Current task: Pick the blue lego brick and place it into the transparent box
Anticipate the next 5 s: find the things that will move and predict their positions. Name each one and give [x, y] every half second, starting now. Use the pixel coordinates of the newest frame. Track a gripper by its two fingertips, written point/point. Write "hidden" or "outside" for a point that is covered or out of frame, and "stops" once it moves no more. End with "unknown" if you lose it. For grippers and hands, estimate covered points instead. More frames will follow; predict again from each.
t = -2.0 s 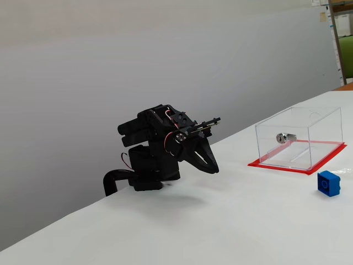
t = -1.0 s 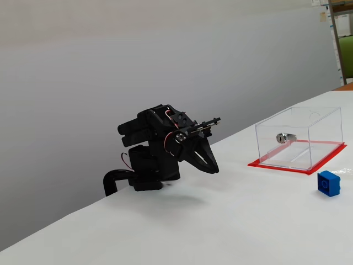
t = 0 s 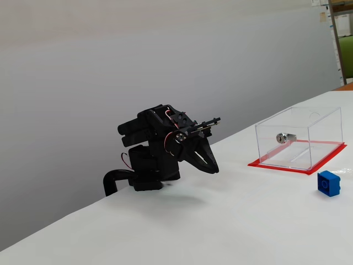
black robot gripper: [215, 172]/[218, 171] [215, 172]/[218, 171] [215, 172]/[218, 171] [215, 172]/[218, 171] [215, 172]/[218, 171] [216, 169]/[220, 168] [218, 154]/[222, 153] [228, 135]/[232, 133] [248, 135]/[252, 133] [268, 137]/[271, 135] [288, 140]/[290, 138]

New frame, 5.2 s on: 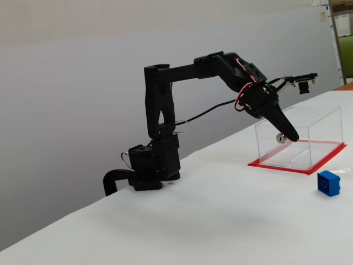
black robot gripper: [296, 141]/[298, 139] [314, 145]/[315, 143] [328, 149]/[329, 146] [326, 150]/[333, 139] [311, 159]/[335, 139] [298, 178]/[329, 158] [304, 182]/[333, 163] [309, 187]/[338, 168] [313, 191]/[342, 173] [313, 194]/[342, 175] [326, 185]/[342, 175]

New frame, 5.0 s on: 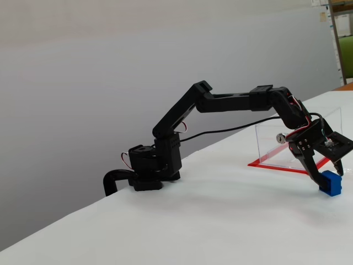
blue lego brick: [330, 183] [333, 183] [340, 181] [343, 174] [345, 117] [333, 74] [318, 39] [310, 45] [306, 71] [304, 76] [301, 110]
black robot gripper: [326, 185]/[342, 175] [330, 184]/[342, 175] [334, 181]/[343, 172] [337, 175]/[345, 165] [340, 118]/[345, 108] [329, 76]/[333, 68] [315, 41]/[318, 35] [308, 46]/[309, 42] [304, 72]/[306, 68] [302, 76]/[304, 73] [303, 78]/[302, 73]

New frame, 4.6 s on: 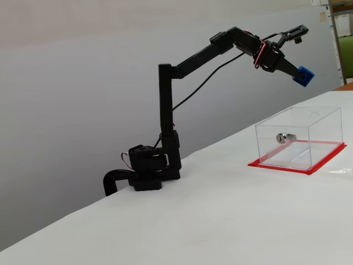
blue lego brick: [303, 76] [301, 119] [299, 144] stops
black robot gripper: [302, 77]/[304, 73] [303, 78]/[301, 73] [301, 77]/[299, 73] [299, 73]/[299, 71] [288, 75]/[290, 73] [254, 97]/[258, 95] [225, 133]/[230, 131] [216, 160]/[220, 159] [215, 177]/[219, 175] stops

